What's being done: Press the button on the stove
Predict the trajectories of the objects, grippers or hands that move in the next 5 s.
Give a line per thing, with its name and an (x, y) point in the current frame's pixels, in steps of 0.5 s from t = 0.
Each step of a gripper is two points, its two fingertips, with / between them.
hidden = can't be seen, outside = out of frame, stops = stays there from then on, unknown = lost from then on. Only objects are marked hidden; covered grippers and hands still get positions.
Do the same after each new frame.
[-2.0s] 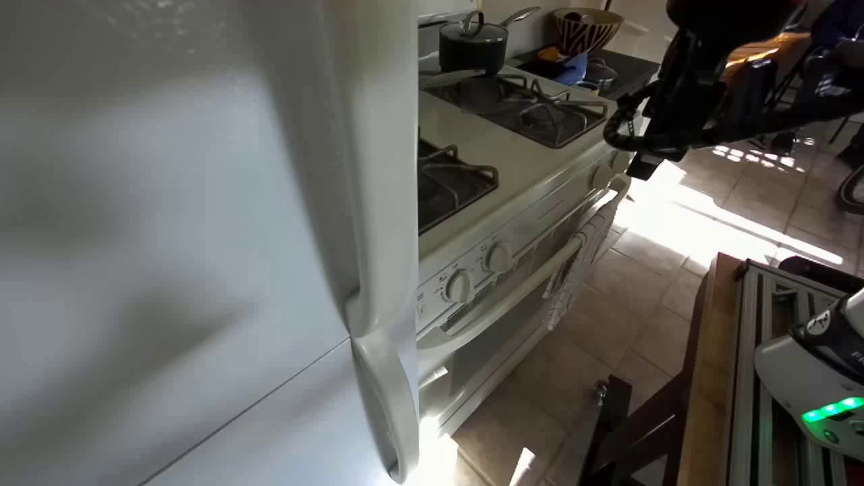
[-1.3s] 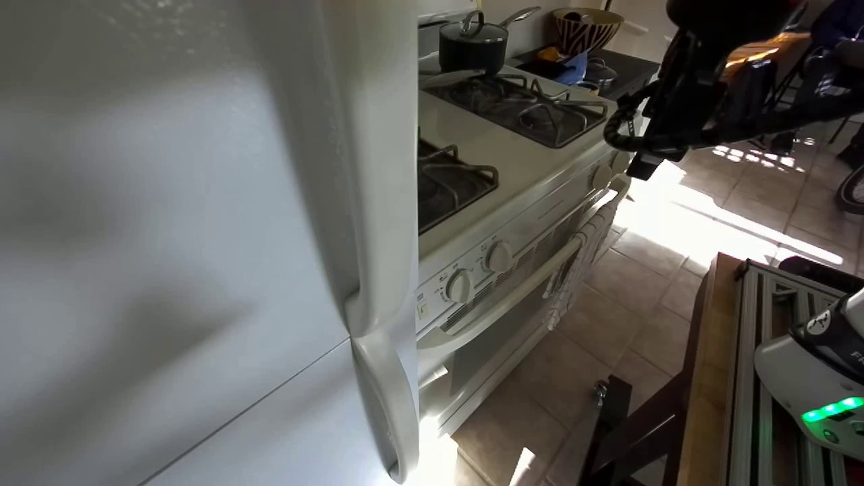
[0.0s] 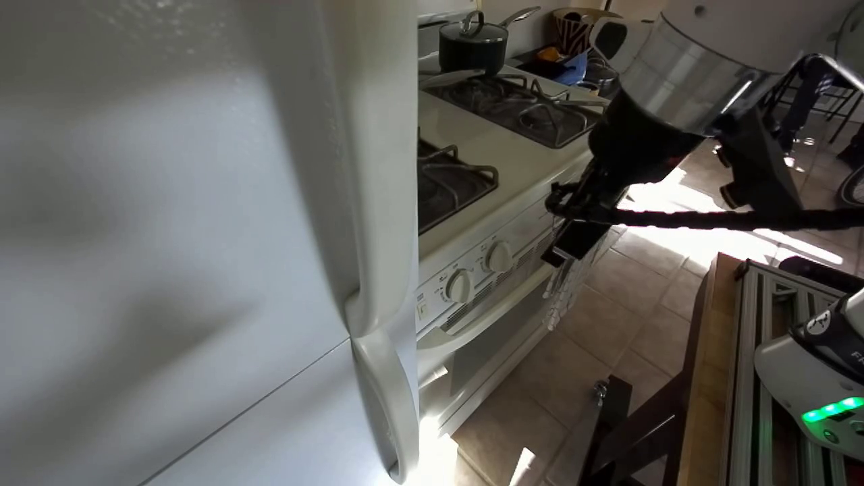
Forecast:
gripper: (571, 211)/(553, 258) (506, 231)/(480, 273) (503, 221)/(474, 259) (496, 241)/(471, 266) (482, 277)/(475, 283) (477, 290)/(476, 290) (463, 306)/(463, 306) (445, 315)/(445, 315) (428, 327)/(428, 327) stops

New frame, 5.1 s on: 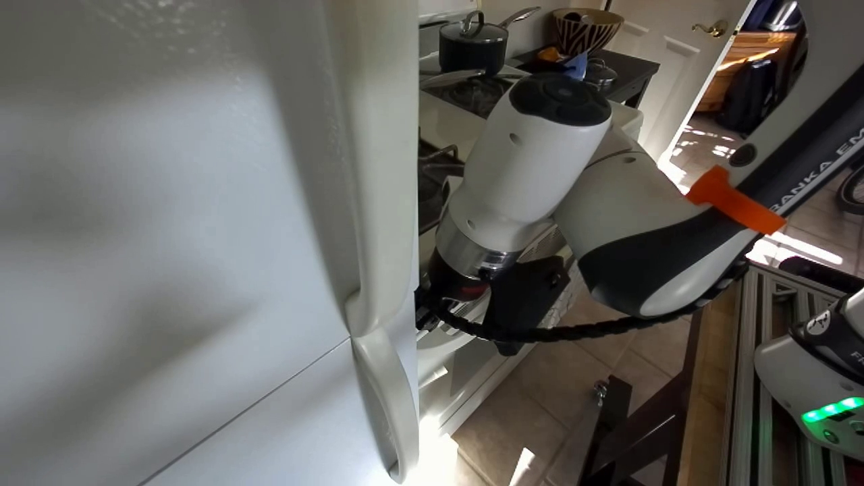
gripper: (428, 324)/(427, 324) (430, 319)/(430, 319) (429, 319)/(429, 319) (429, 316)/(429, 317) (427, 309)/(426, 309) (428, 302)/(421, 308) (452, 275)/(424, 298) (471, 258)/(426, 288) (484, 252)/(438, 281) (488, 241)/(442, 269) (492, 226)/(445, 254)

